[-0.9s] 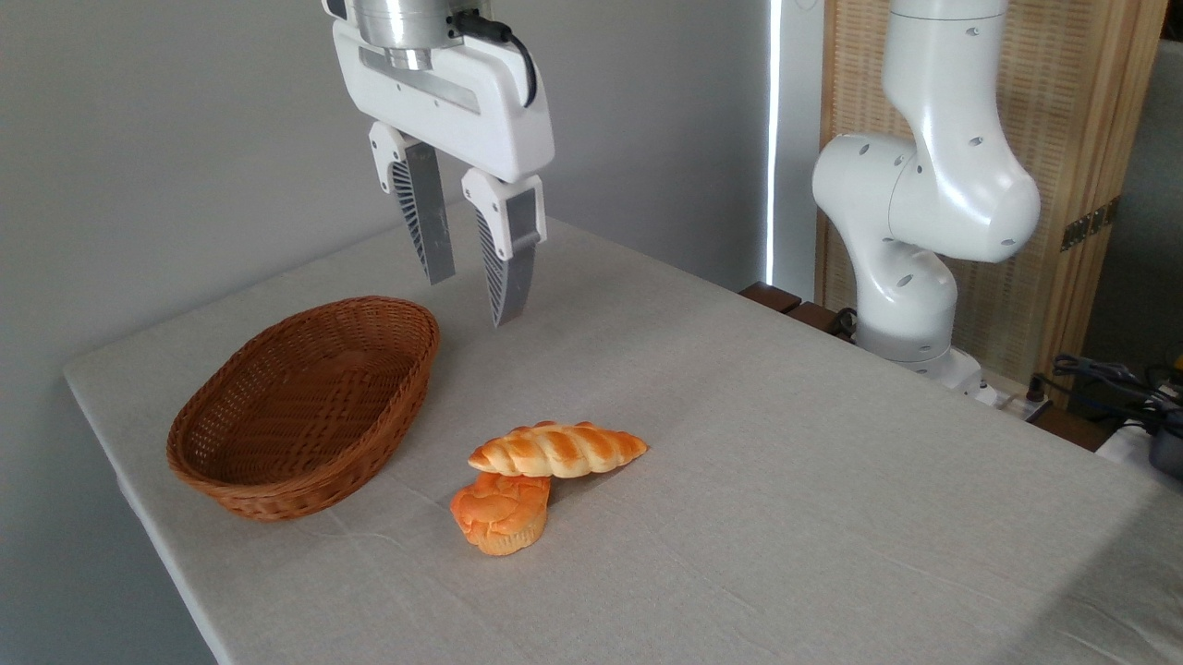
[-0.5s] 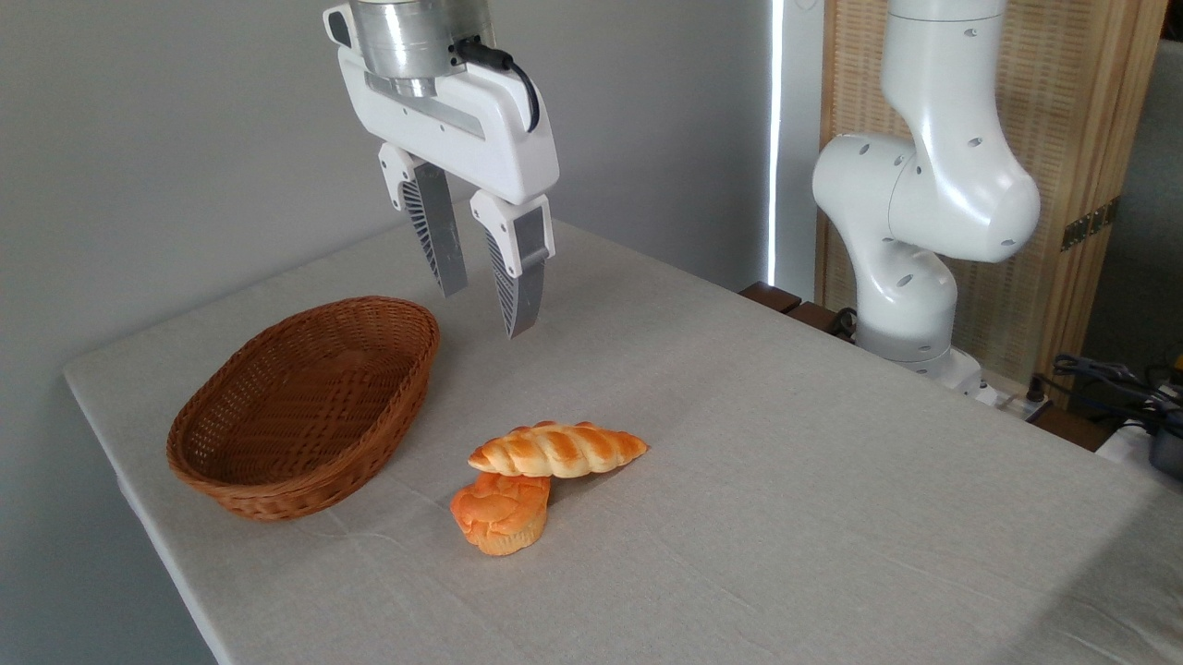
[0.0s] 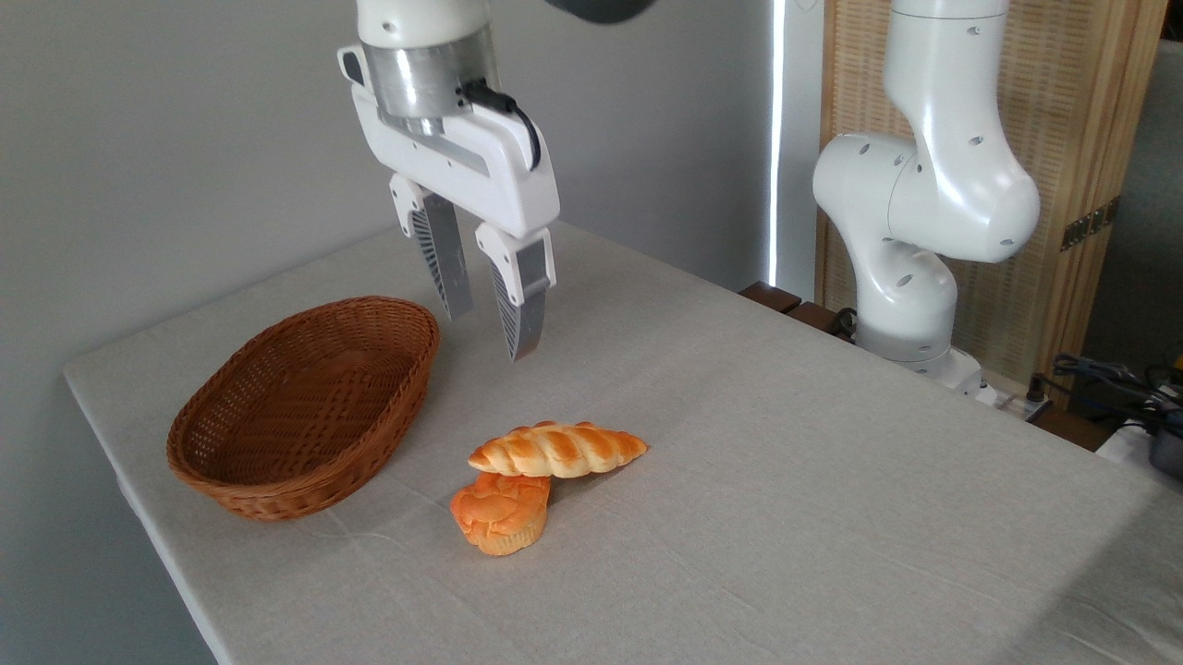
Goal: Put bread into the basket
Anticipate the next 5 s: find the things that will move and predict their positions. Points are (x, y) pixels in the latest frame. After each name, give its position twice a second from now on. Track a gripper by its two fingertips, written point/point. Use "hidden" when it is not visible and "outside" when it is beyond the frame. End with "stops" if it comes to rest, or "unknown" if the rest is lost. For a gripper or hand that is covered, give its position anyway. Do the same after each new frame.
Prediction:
long golden twisted bread: (556, 449) (556, 449) (557, 451) (558, 452) (557, 451) (544, 439) (480, 389) (416, 340) (372, 345) (329, 349) (333, 432)
white gripper with gray fingers: (460, 316)/(523, 357) (484, 390)/(543, 434) (497, 412)/(553, 456) (509, 435)/(562, 478) (510, 439)/(561, 481) (496, 428)/(546, 469) (437, 376)/(483, 415) (377, 325)/(420, 360) (330, 335)/(384, 369) (283, 345)/(348, 379) (270, 355)/(351, 386)

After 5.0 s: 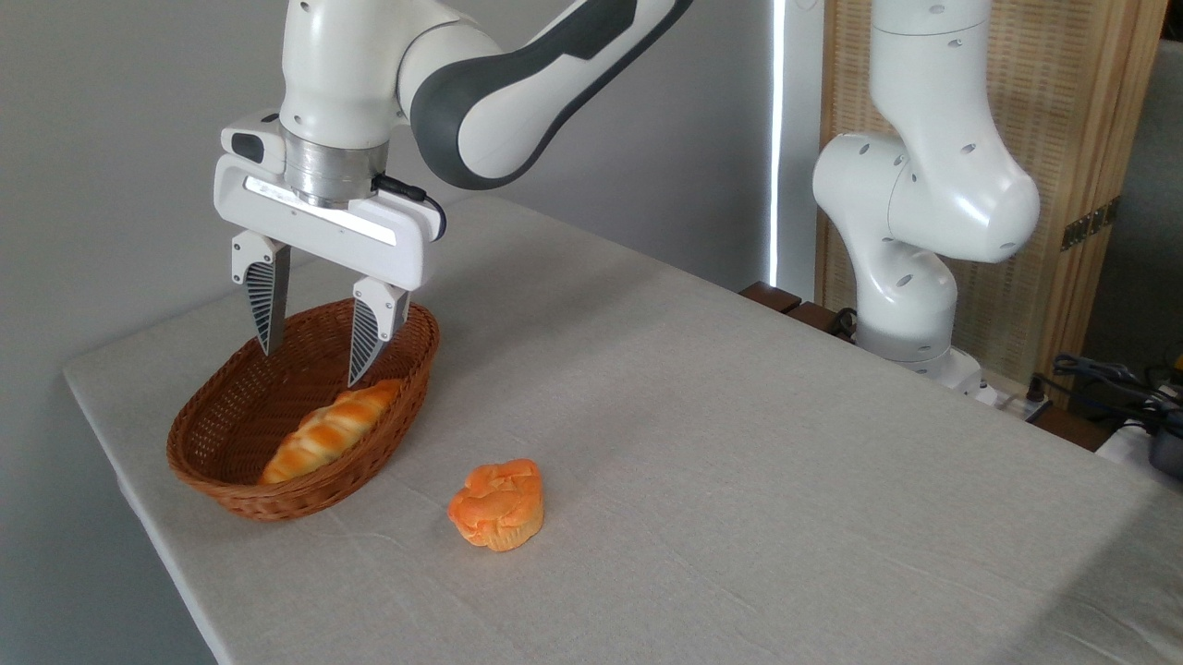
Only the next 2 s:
white gripper with gray fingers: (270, 355)/(351, 386) (294, 369)/(370, 405) (407, 350)/(470, 390) (474, 336)/(536, 379) (473, 332)/(543, 377)

